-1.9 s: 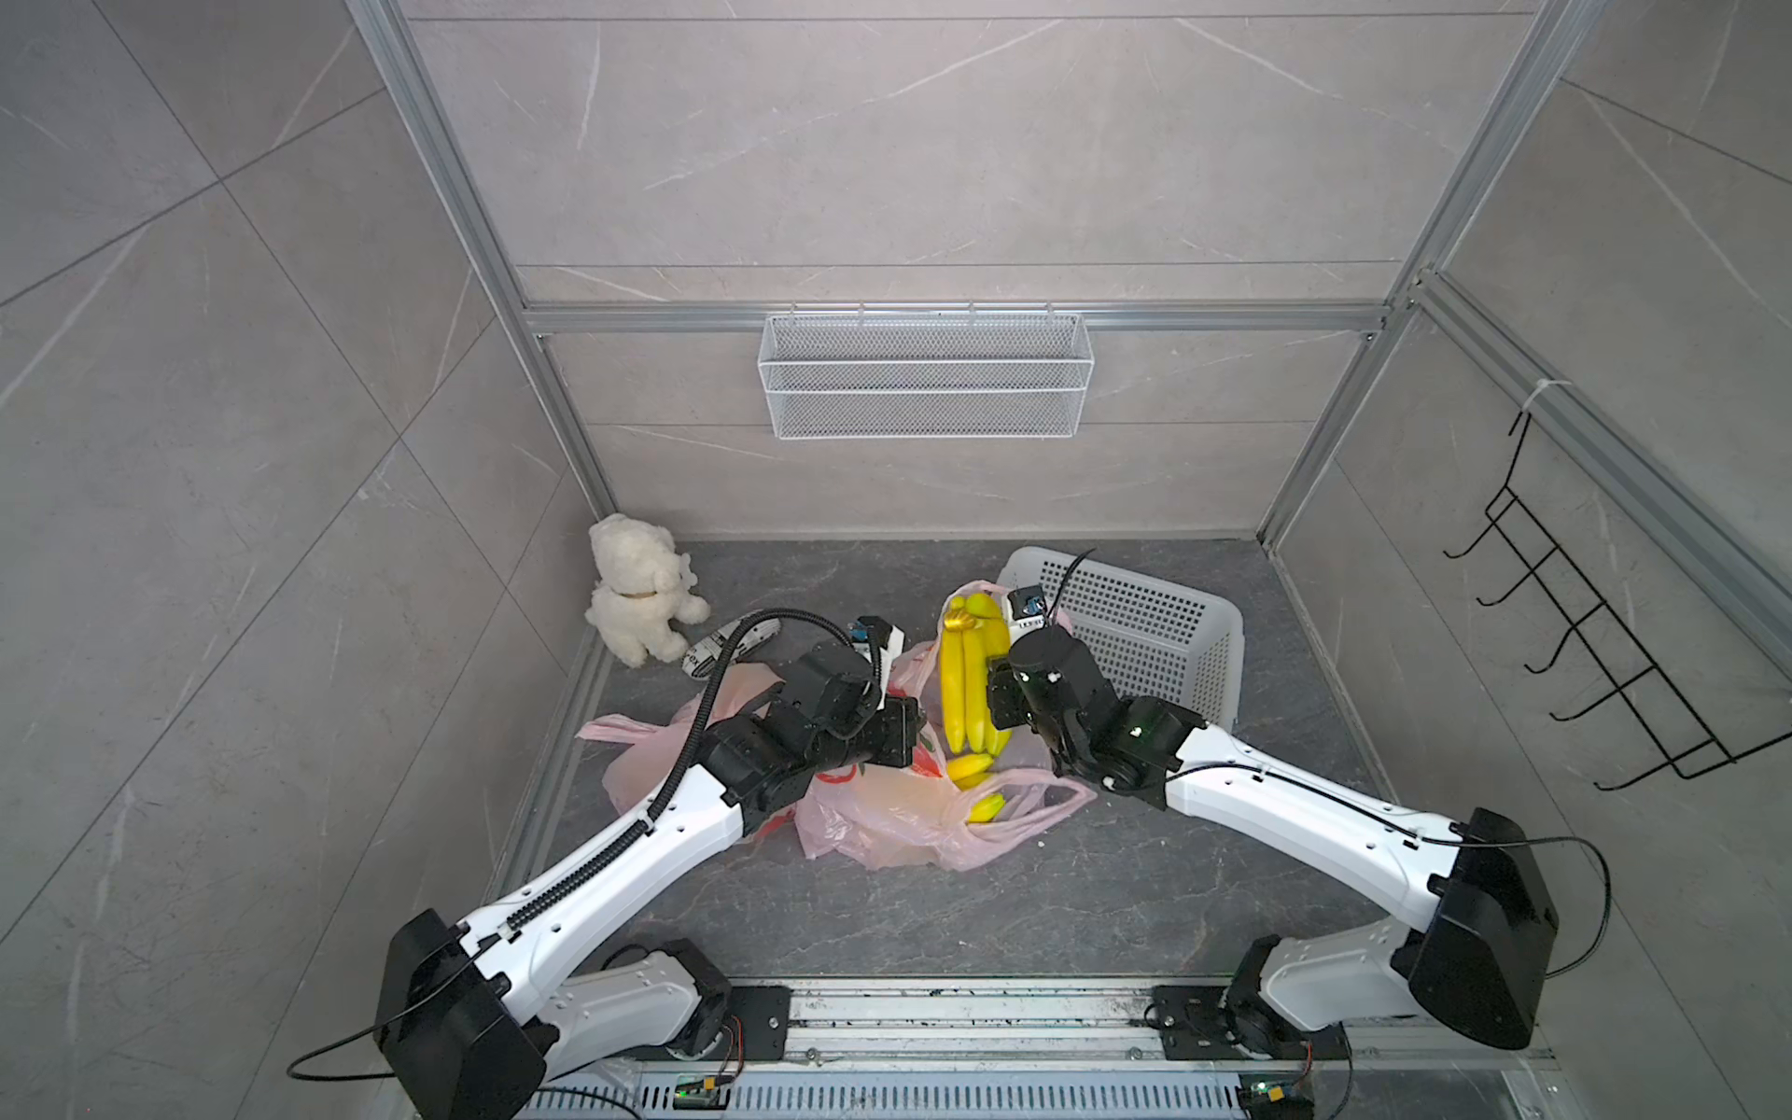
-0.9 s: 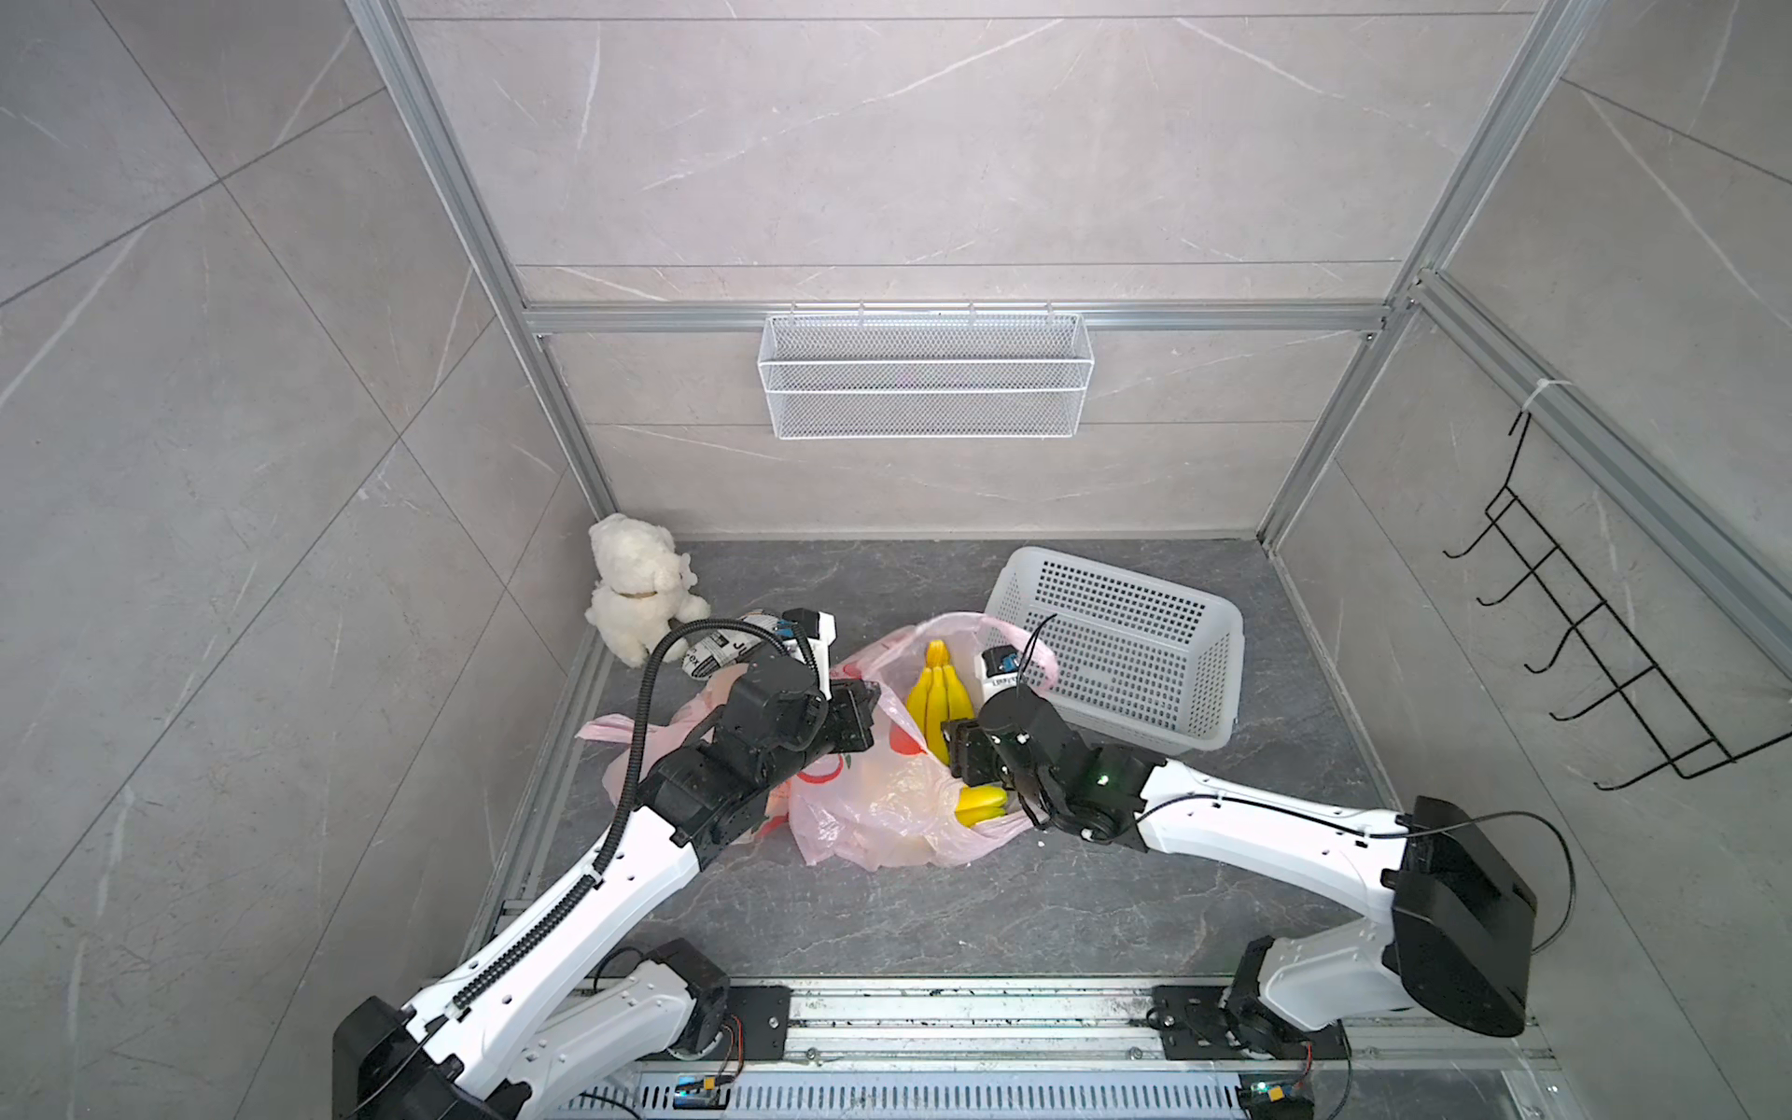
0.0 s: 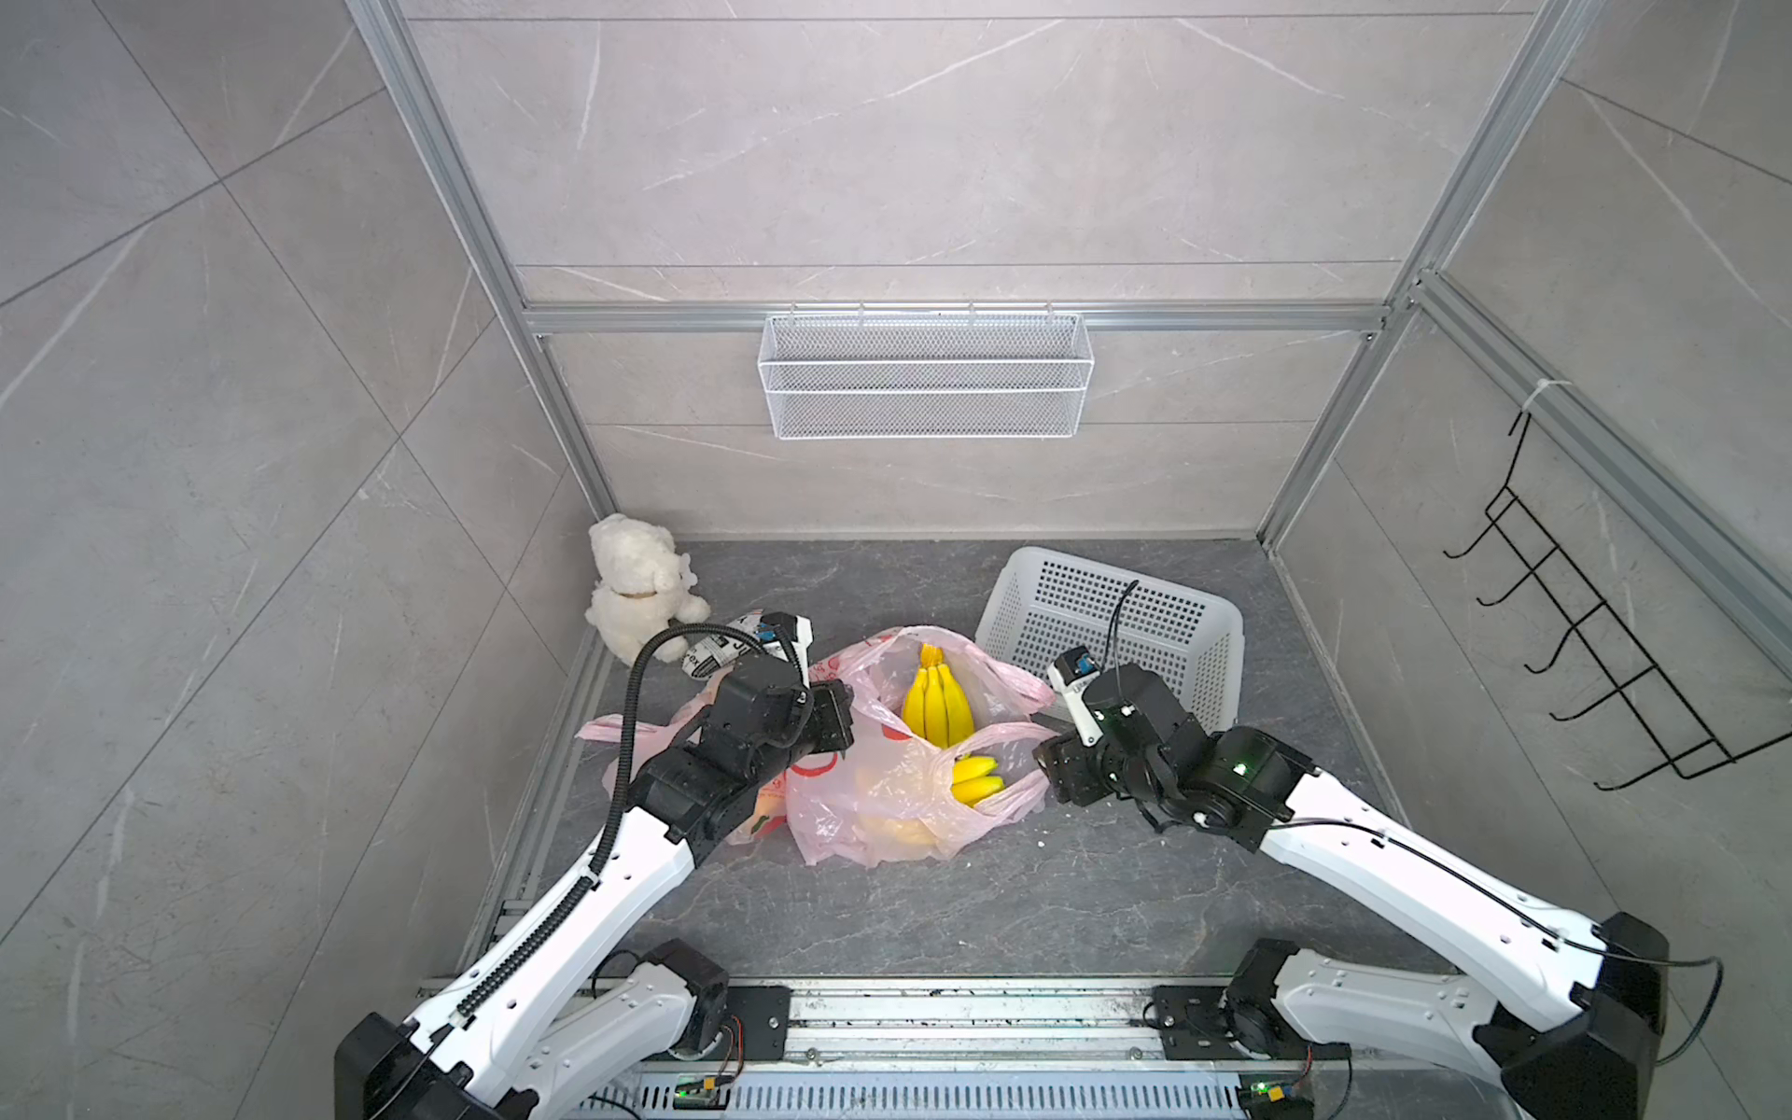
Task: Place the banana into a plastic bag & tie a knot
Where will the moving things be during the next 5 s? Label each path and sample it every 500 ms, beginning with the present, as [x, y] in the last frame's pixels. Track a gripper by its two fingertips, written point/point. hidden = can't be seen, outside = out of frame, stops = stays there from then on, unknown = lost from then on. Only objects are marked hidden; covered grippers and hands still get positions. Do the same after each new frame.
robot's left gripper: [848, 693]/[850, 693] [847, 692]/[848, 692] [856, 696]/[858, 696] [877, 653]/[898, 651] [831, 692]/[885, 706] [914, 699]/[957, 736] [946, 704]/[979, 740] [959, 702]/[960, 704] [934, 709]/[935, 710] [932, 715]/[933, 716] [930, 700]/[931, 701]
robot's right gripper: [1035, 755]/[1083, 733] [1035, 742]/[1061, 730] [1076, 709]/[1077, 709] [1024, 696]/[1025, 696] [934, 685]/[934, 684] [921, 677]/[921, 676] [912, 664]/[913, 663] [921, 673]/[923, 672] [980, 695]/[1019, 671] [974, 751]/[1004, 728] [1001, 742]/[1002, 742]

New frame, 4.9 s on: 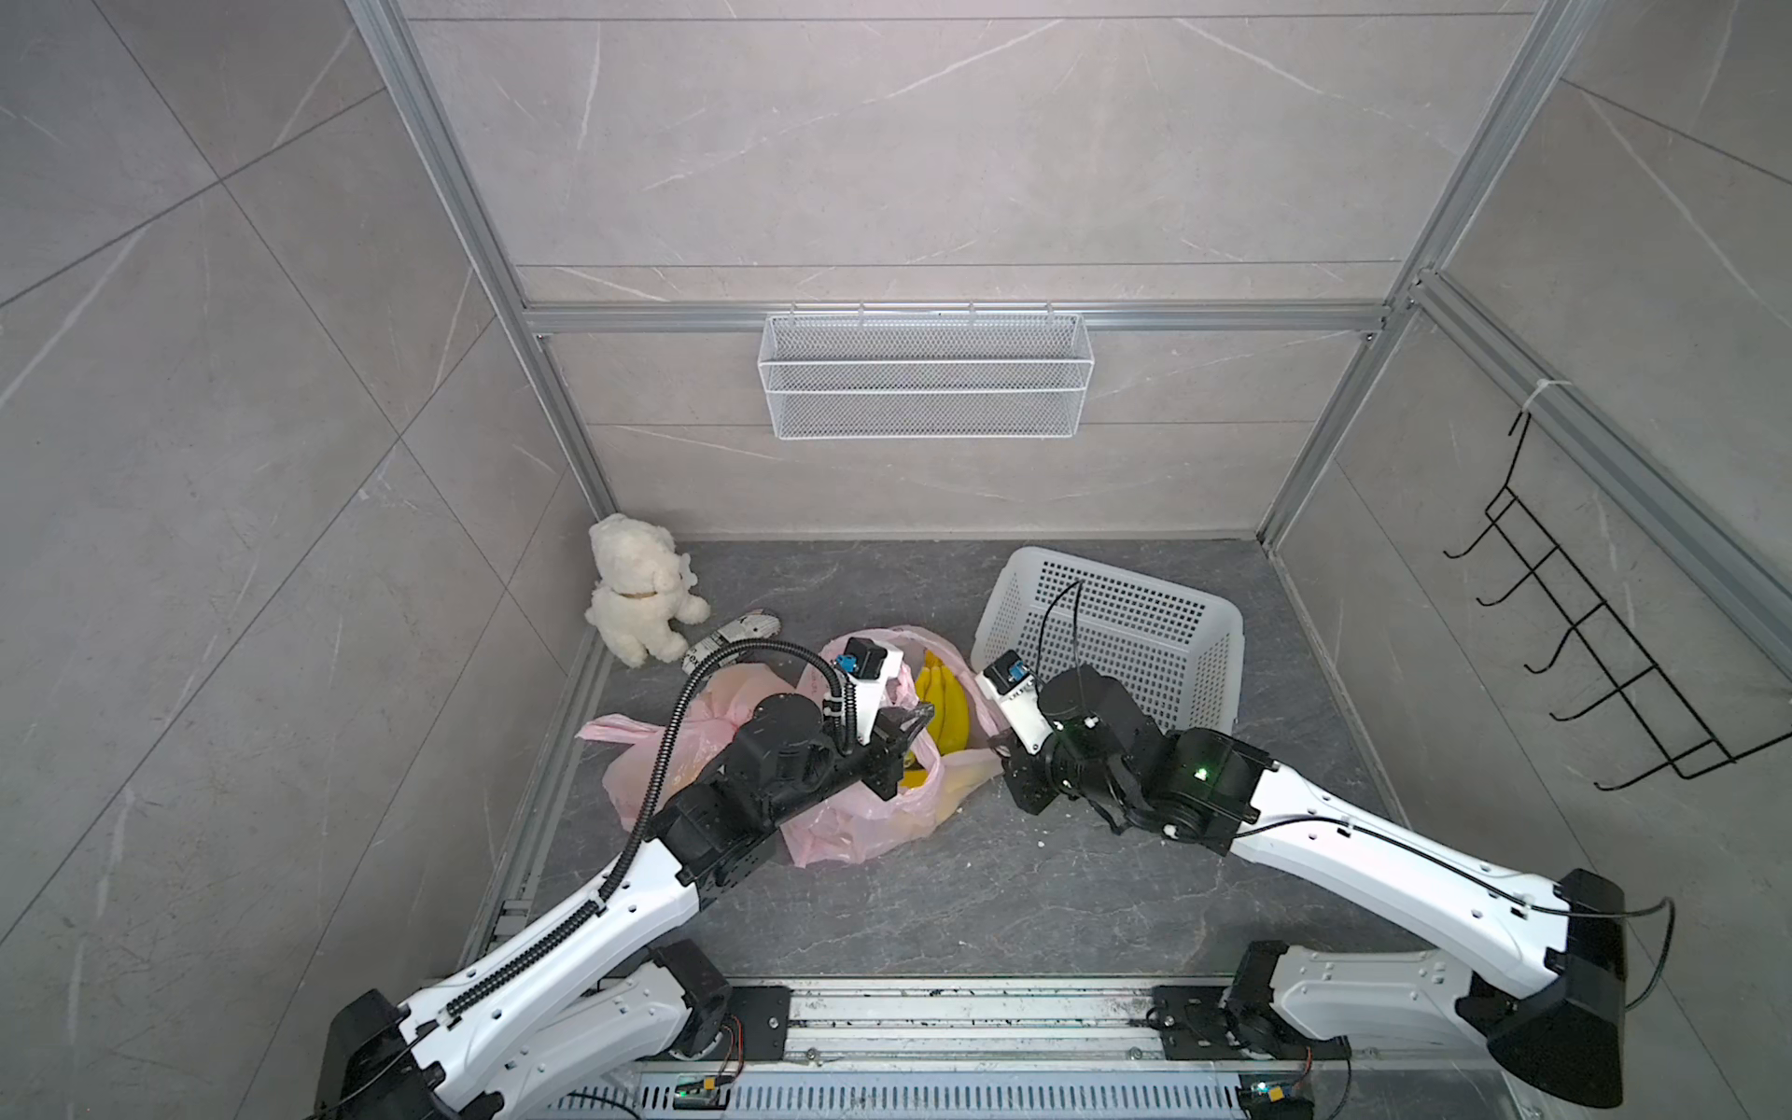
yellow banana bunch: [938, 722] [948, 756] [958, 790] [969, 823] [969, 829] [972, 829] [972, 828] [972, 827] stops
pink plastic bag: [890, 748] [901, 769] [911, 791] [921, 812] [924, 815] [930, 815] [930, 814] [930, 813] [930, 812] [932, 807] [927, 793]
robot's left gripper: [930, 709]/[931, 710] [934, 635]/[935, 635] [975, 676]/[977, 676] [981, 736]/[992, 749] [970, 753]/[989, 790] [983, 746]/[1003, 791] [984, 739]/[1001, 771] [963, 727]/[989, 762] [970, 721]/[996, 758] [987, 730]/[994, 741] [988, 724]/[988, 725]
robot's right gripper: [991, 743]/[992, 742] [1020, 724]/[1021, 723] [980, 732]/[981, 730] [960, 733]/[960, 732] [955, 735]/[956, 734] [942, 733]/[942, 732] [938, 745]/[938, 744] [938, 747]/[938, 746] [932, 743]/[933, 742] [927, 727]/[928, 726] [945, 750]/[962, 720]

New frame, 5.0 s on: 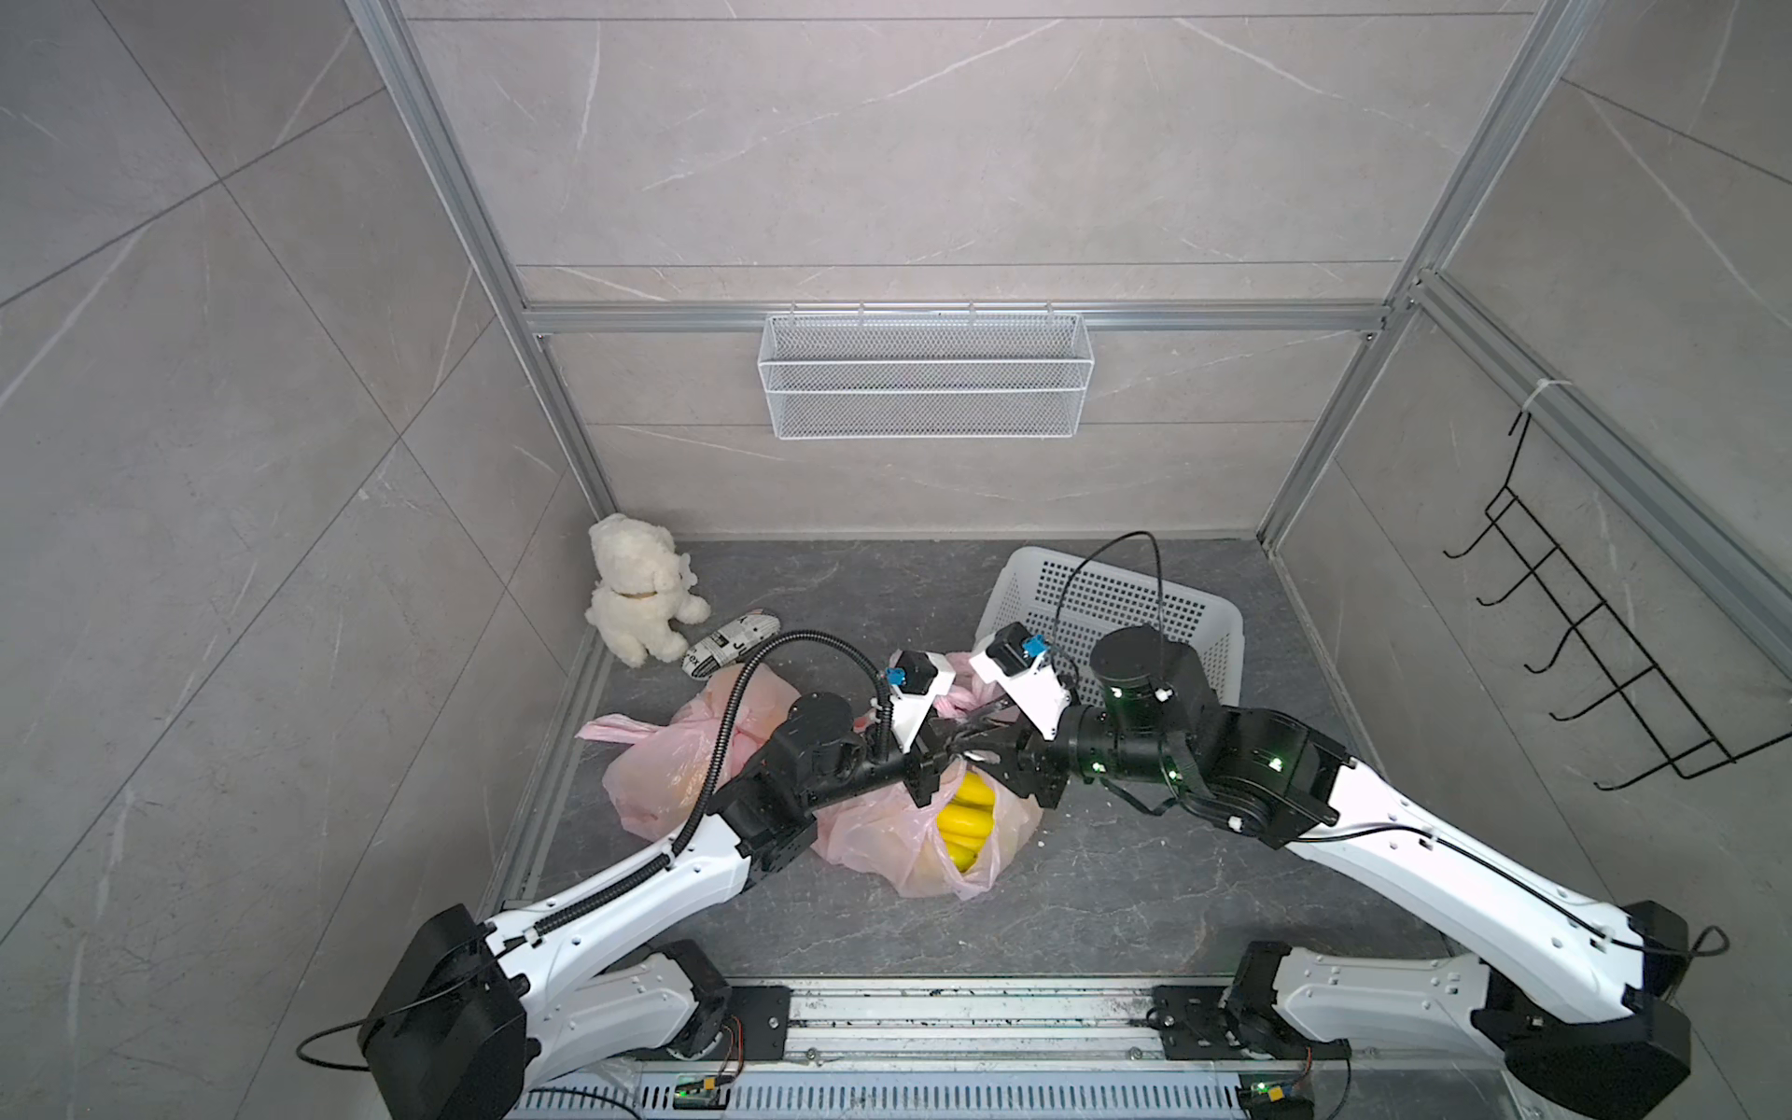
robot's left gripper: [987, 723]/[988, 724] [991, 734]/[992, 735] [995, 753]/[995, 755] [990, 746]/[992, 749] [967, 720]/[970, 724] [949, 707]/[952, 711] [947, 717]/[950, 719] [943, 727]/[946, 730] [902, 707]/[927, 726] [866, 736]/[907, 768] [872, 726]/[909, 756]
robot's right gripper: [952, 748]/[969, 718] [976, 710]/[997, 688] [975, 691]/[998, 670] [990, 682]/[990, 682] [1017, 694]/[1018, 693] [996, 757]/[997, 757] [957, 797]/[958, 796] [926, 802]/[927, 802] [938, 781]/[939, 780] [956, 768]/[957, 767] [959, 762]/[960, 762]

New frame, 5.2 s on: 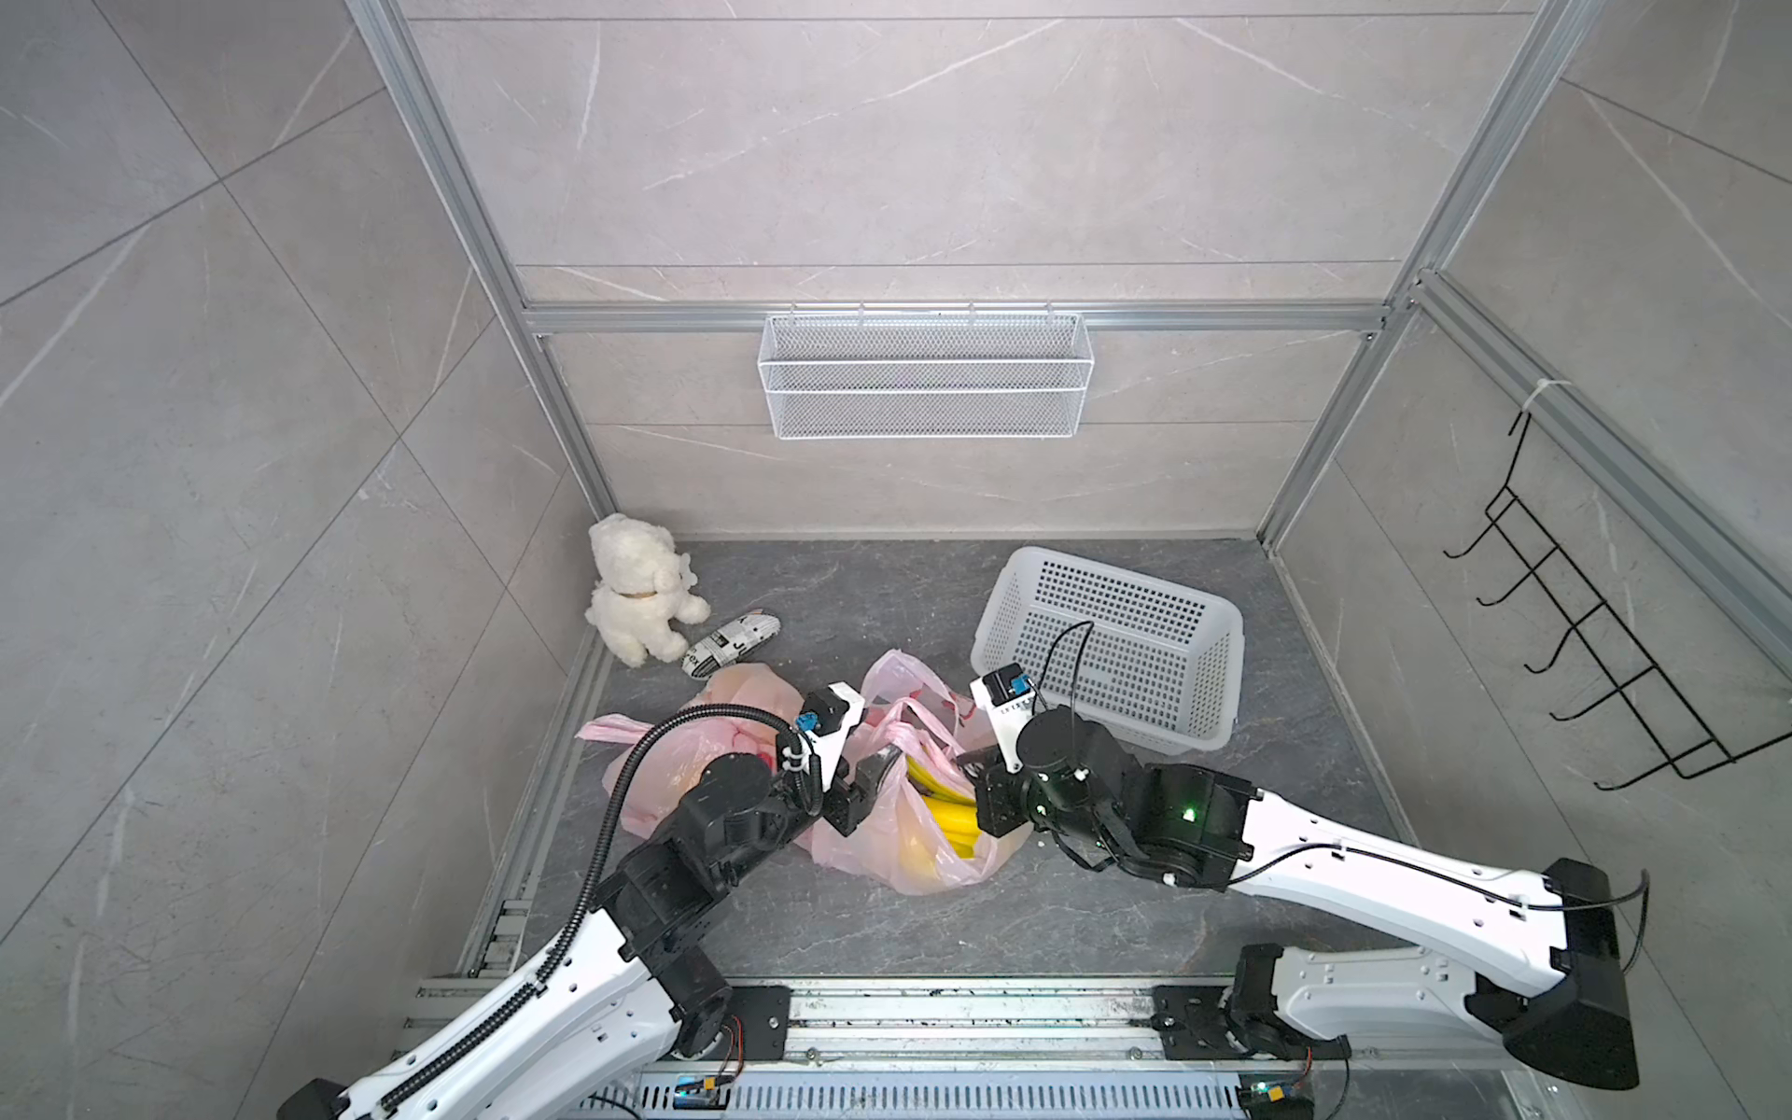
robot's left gripper: [869, 715]/[903, 743] [892, 718]/[919, 748] [916, 723]/[918, 725] [913, 670]/[914, 671] [921, 672]/[922, 673] [875, 685]/[917, 715] [869, 700]/[932, 749] [893, 703]/[935, 735] [923, 730]/[934, 740] [933, 735]/[934, 736] [936, 746]/[937, 747]
robot's right gripper: [960, 761]/[961, 761] [959, 759]/[960, 759] [961, 761]/[962, 761] [954, 772]/[954, 771] [921, 801]/[922, 800] [922, 778]/[923, 777] [923, 780]/[924, 779] [923, 783]/[925, 782] [924, 780]/[927, 778] [951, 763]/[988, 722] [931, 794]/[951, 738]

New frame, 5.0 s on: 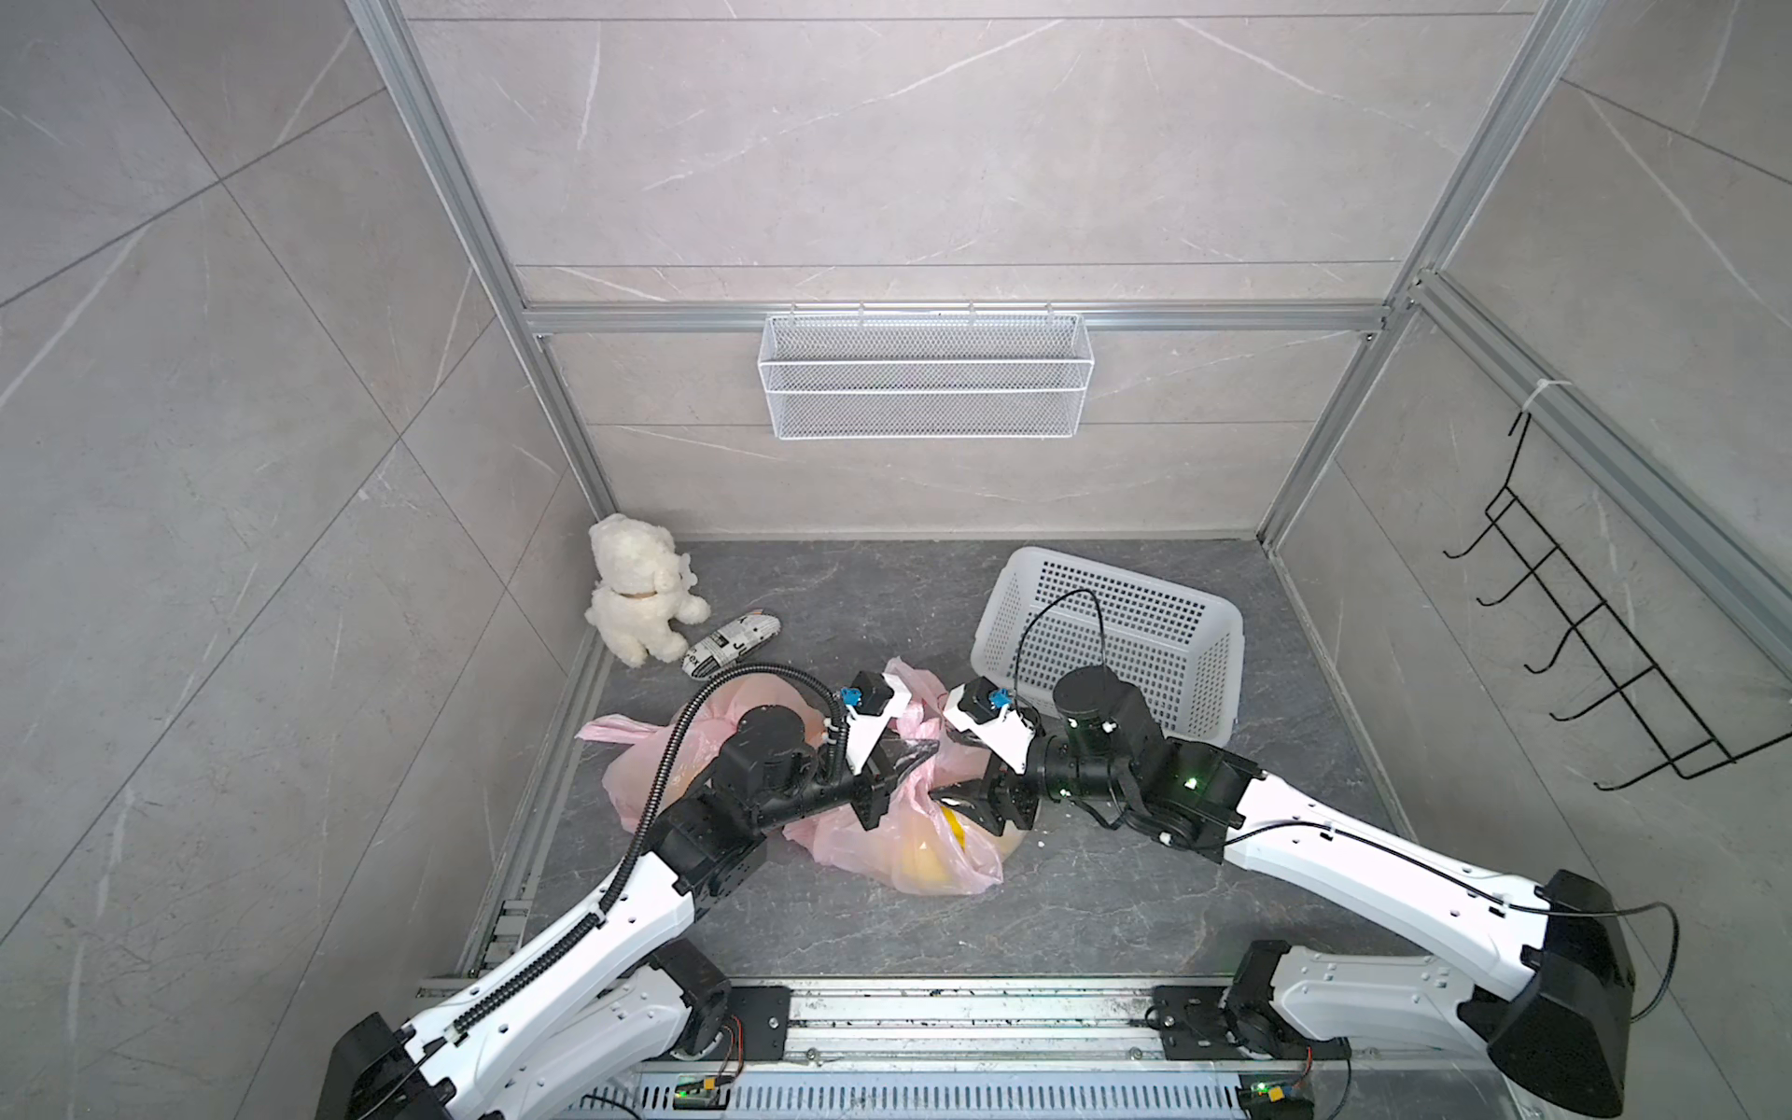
robot's left gripper: [936, 746]/[937, 747] [939, 748]/[939, 750] [939, 752]/[940, 754] [940, 756]/[941, 758] [940, 758]/[941, 759] [915, 736]/[938, 769] [914, 749]/[935, 777] [925, 760]/[926, 761] [971, 774]/[972, 775] [953, 746]/[974, 768] [861, 715]/[900, 741]
robot's right gripper: [931, 794]/[951, 738] [926, 801]/[943, 741] [926, 797]/[943, 733] [917, 805]/[927, 756] [923, 790]/[924, 786] [943, 771]/[944, 770] [954, 764]/[955, 762] [967, 739]/[968, 738] [954, 698]/[955, 697] [941, 685]/[942, 685] [934, 692]/[935, 691]

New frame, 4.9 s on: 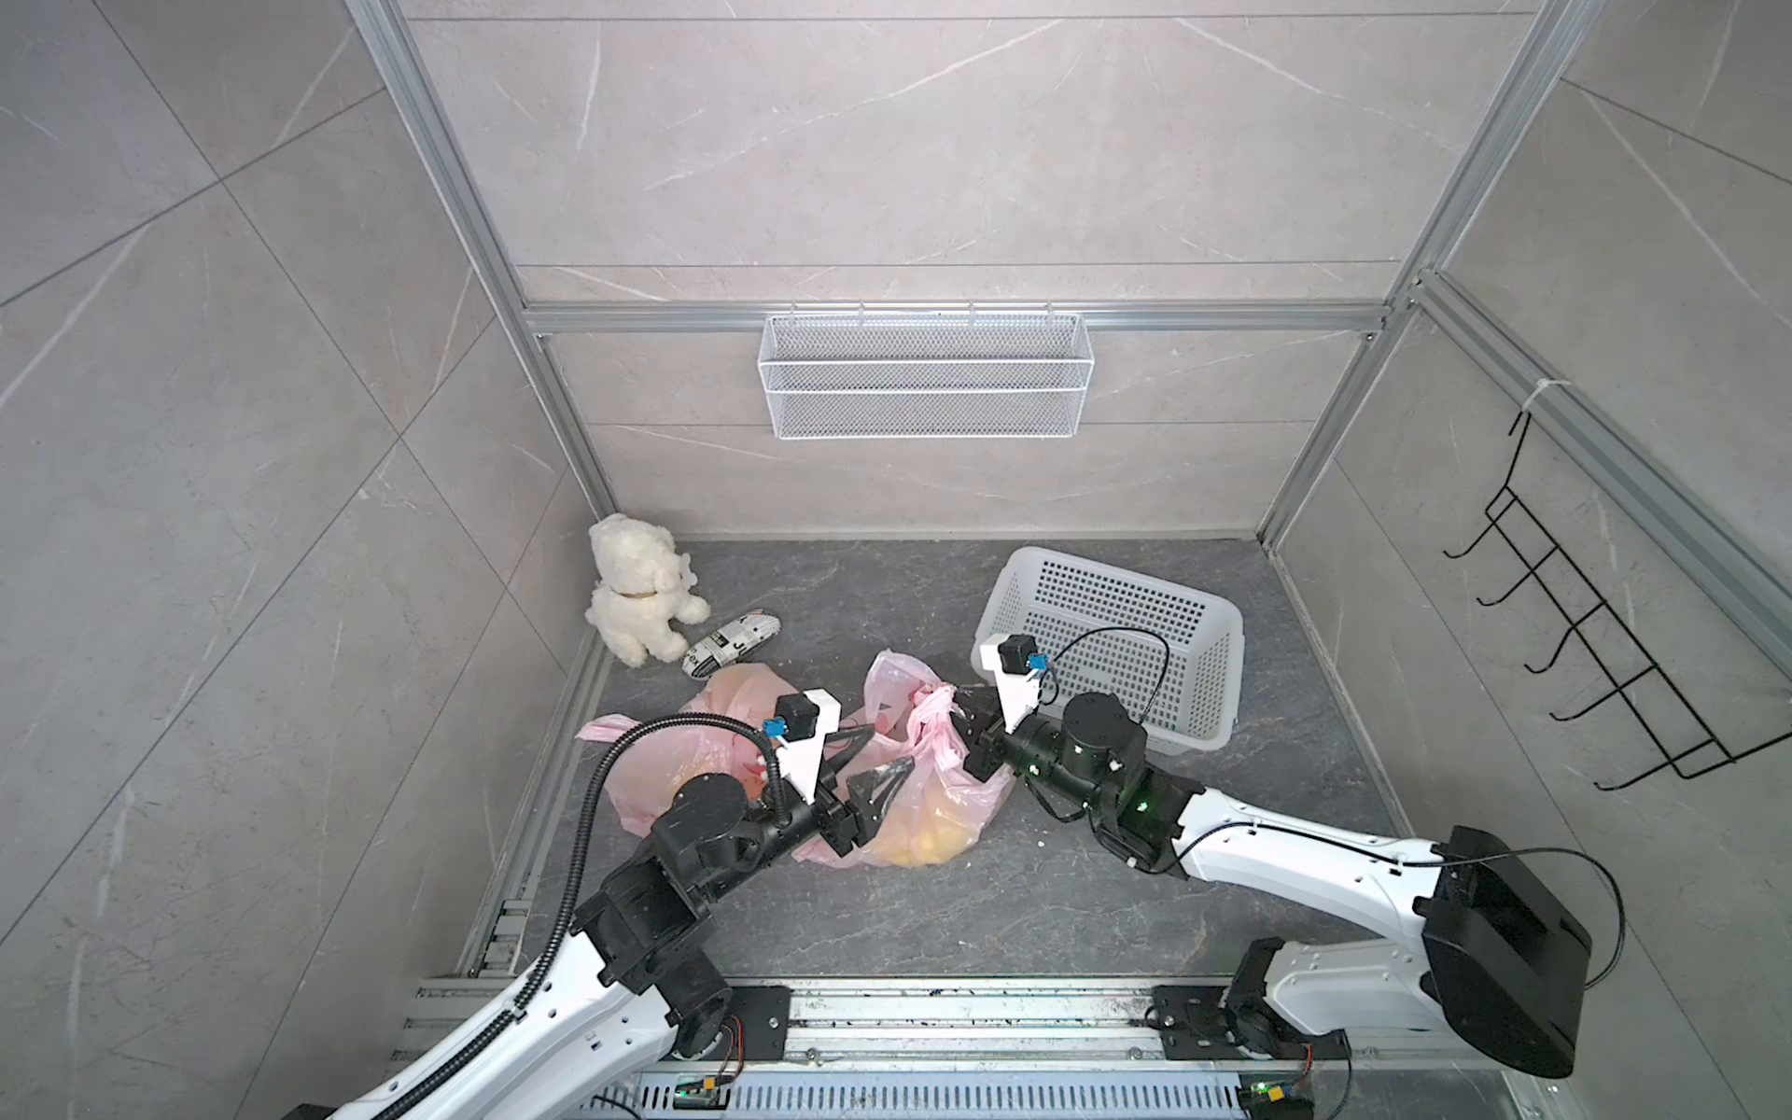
robot's left gripper: [879, 731]/[914, 761] [888, 697]/[919, 718] [895, 707]/[923, 732] [923, 706]/[937, 720] [927, 711]/[928, 712] [919, 704]/[920, 704] [919, 704]/[920, 705] [923, 707]/[924, 708] [916, 701]/[917, 702] [857, 690]/[858, 690] [802, 710]/[803, 710]
robot's right gripper: [934, 692]/[935, 691] [932, 694]/[933, 694] [929, 699]/[930, 698] [926, 703]/[927, 702] [926, 706]/[927, 706] [949, 727]/[978, 697] [941, 789]/[982, 723] [916, 769]/[951, 723] [953, 728]/[954, 727] [983, 745]/[984, 745] [1015, 761]/[1016, 761]

